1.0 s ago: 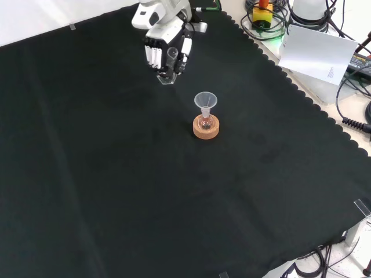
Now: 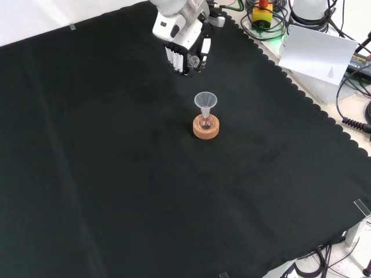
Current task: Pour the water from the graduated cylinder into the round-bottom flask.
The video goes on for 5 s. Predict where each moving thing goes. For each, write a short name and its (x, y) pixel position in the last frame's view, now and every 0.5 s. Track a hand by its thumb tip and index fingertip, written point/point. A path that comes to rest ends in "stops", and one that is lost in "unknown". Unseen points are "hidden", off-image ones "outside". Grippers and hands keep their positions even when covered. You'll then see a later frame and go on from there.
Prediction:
clear graduated cylinder: (190, 63) (193, 64) (195, 68) (199, 73) (203, 74) (205, 74) (205, 73) stops
white five-fingered robot hand: (199, 70)/(186, 74) (205, 71)/(191, 78) (208, 73)/(193, 82) (211, 77)/(196, 87) (214, 77)/(200, 88) (216, 76)/(201, 87) (216, 74)/(202, 85) (214, 72)/(200, 83) stops

